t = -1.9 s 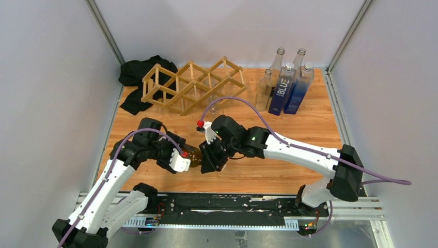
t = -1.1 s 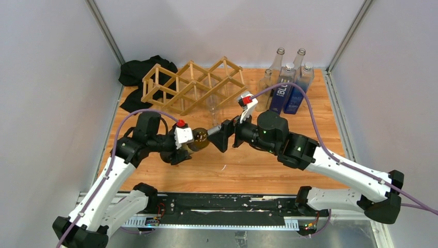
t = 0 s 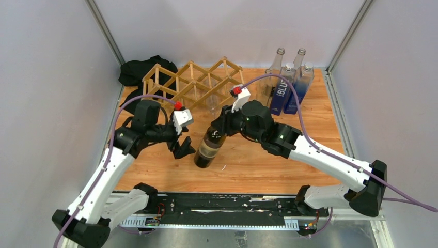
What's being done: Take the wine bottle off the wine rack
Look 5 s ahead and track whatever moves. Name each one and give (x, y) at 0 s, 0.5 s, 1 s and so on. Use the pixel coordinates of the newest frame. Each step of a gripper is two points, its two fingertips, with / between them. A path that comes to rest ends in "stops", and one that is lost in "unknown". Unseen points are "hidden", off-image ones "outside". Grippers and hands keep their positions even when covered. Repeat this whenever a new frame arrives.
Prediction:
brown wine bottle: (210, 145) (244, 126) (256, 112) (261, 105) stops
robot's left gripper: (188, 131)/(196, 150) (180, 123)/(190, 139) (176, 122)/(187, 139) (176, 122)/(187, 139) (177, 122)/(188, 139) (178, 122)/(188, 139) (166, 112)/(180, 126) (166, 111)/(179, 126) (166, 113)/(179, 128) (168, 114)/(180, 130) (172, 123)/(180, 141)
robot's right gripper: (212, 122)/(218, 120) (243, 108)/(249, 106) (254, 93)/(261, 92) (260, 88)/(266, 87) (259, 83)/(270, 82) (259, 76)/(278, 75) (228, 91)/(248, 88) (209, 121)/(226, 118) (206, 119)/(219, 117) (212, 120)/(219, 119) (218, 129)/(224, 128)

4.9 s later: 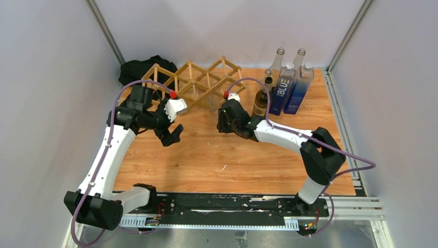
clear glass bottle: (214, 104) (209, 120) (210, 141) (208, 145) (206, 146) (205, 148) (208, 150) (220, 148) (252, 139) (274, 126) (276, 115)
robot's left gripper: (171, 122)/(180, 140) (179, 124)/(184, 144) (190, 131)/(191, 151) (196, 140)/(197, 158) (198, 143)/(198, 155) (200, 146)/(200, 157) (208, 144)/(208, 154) (208, 140)/(209, 155) (194, 121)/(202, 138) (183, 114)/(195, 130) (183, 117)/(194, 133)
robot's right gripper: (218, 127)/(224, 126) (224, 139)/(230, 138) (227, 144)/(232, 143) (222, 148)/(226, 146) (218, 148)/(222, 146) (213, 144)/(224, 139) (209, 135)/(221, 130) (212, 134)/(222, 129) (251, 124)/(266, 121) (277, 110)/(293, 111) (275, 101)/(290, 104)

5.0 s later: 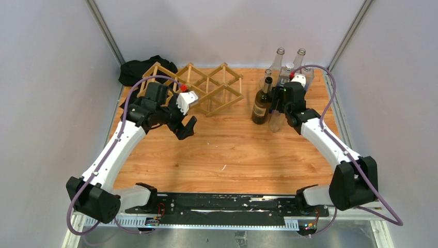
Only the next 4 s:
robot's left gripper: (183, 117)/(194, 133) (183, 119)/(193, 136) (183, 119)/(193, 135) (175, 120)/(187, 135) (161, 123)/(177, 131) (161, 119)/(178, 125) stops
robot's right gripper: (275, 101)/(290, 104) (273, 97)/(288, 101) (272, 82)/(291, 87) (285, 95)/(305, 101) (301, 127)/(320, 138) (313, 132)/(331, 145) (308, 132)/(326, 143) (291, 129)/(311, 131) (291, 124)/(311, 127)

